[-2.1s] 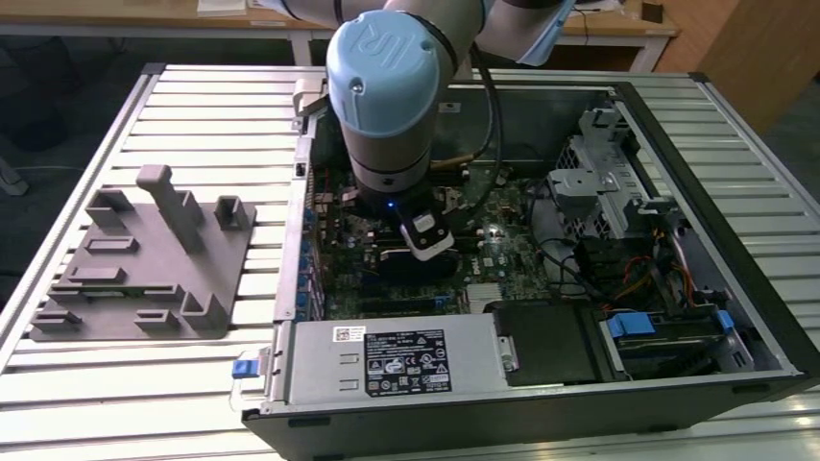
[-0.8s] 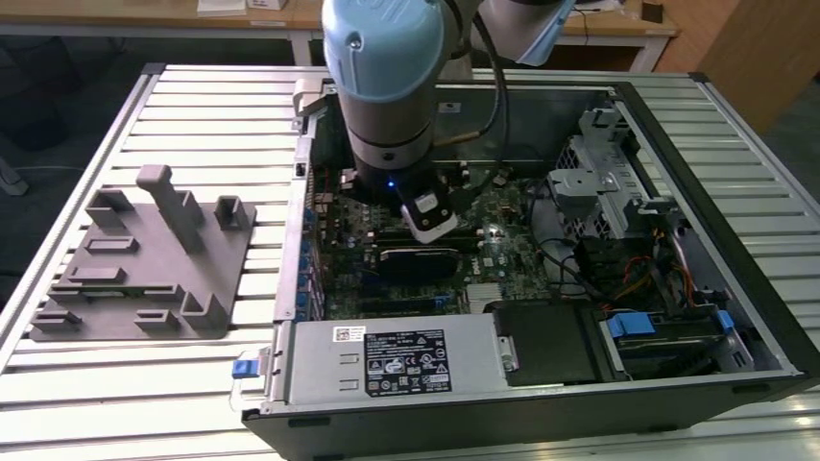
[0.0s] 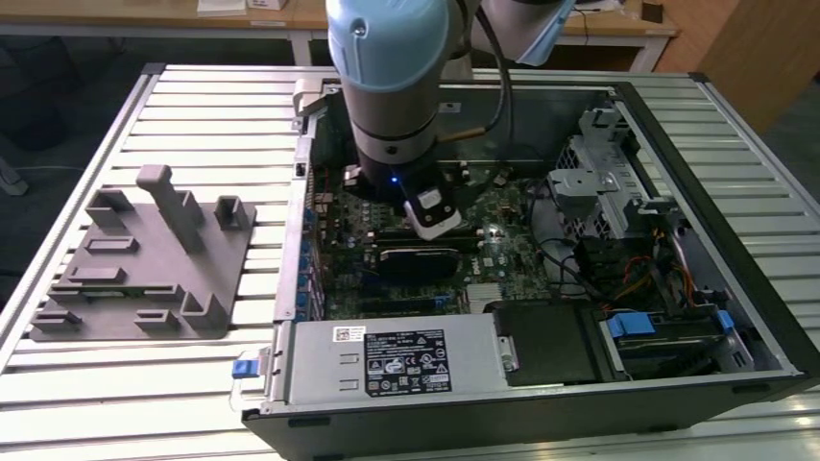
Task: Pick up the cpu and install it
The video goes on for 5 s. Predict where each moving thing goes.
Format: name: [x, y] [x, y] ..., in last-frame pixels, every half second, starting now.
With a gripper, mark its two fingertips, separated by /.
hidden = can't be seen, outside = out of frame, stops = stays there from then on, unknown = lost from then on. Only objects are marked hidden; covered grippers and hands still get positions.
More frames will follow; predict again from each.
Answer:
gripper: [401, 209]/[400, 209] [405, 210]/[405, 210] [410, 208]/[409, 208] [413, 204]/[412, 204] [416, 202]/[415, 202] [421, 201]/[421, 201] [426, 201]/[425, 201] [430, 201]/[429, 201] [433, 200]/[433, 200] stops

